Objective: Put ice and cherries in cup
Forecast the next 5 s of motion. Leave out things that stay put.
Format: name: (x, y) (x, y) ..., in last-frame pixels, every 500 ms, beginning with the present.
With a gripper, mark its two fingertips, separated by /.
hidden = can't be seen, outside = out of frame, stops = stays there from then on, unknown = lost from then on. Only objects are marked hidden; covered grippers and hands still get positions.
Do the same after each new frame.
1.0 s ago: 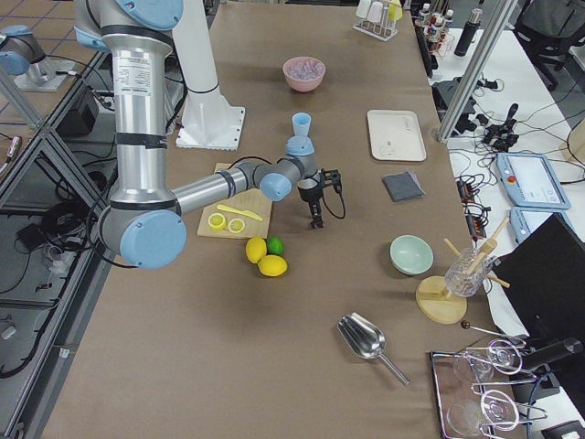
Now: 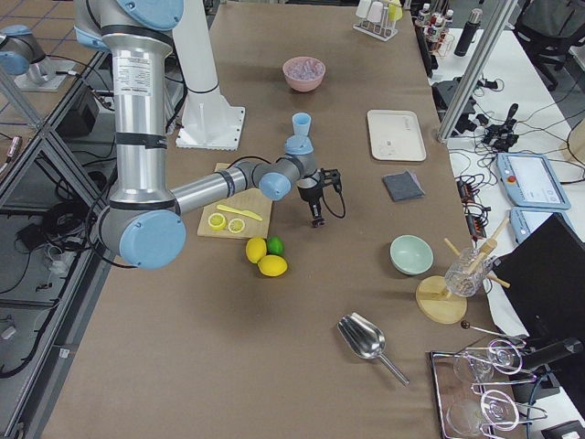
small dark red cherry: (318, 224) (325, 186) (314, 138) (304, 116) (302, 122) hidden hidden hidden hidden (302, 123) (302, 123)
robot's right gripper: (320, 221)/(320, 221) (329, 185)/(329, 186) (315, 128)/(315, 129) (303, 105)/(303, 105) (302, 100)/(304, 110) (298, 103)/(302, 120) (311, 120)/(314, 138) (320, 146)/(327, 162) (321, 198)/(332, 217) (304, 269)/(313, 295) (306, 275)/(314, 305)

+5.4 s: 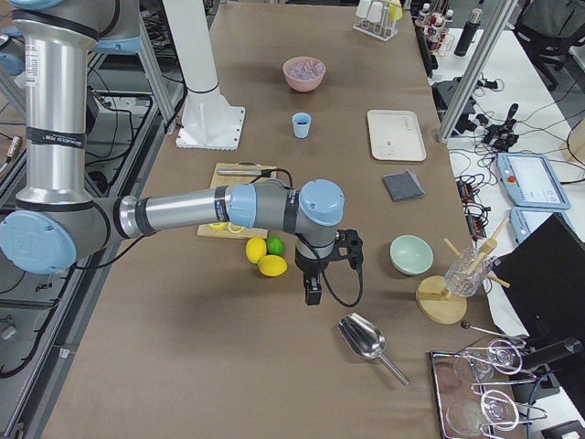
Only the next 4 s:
robot's right gripper: (305, 269)/(310, 301) (307, 269)/(311, 302) (302, 277)/(307, 310) (301, 280)/(305, 314) stops

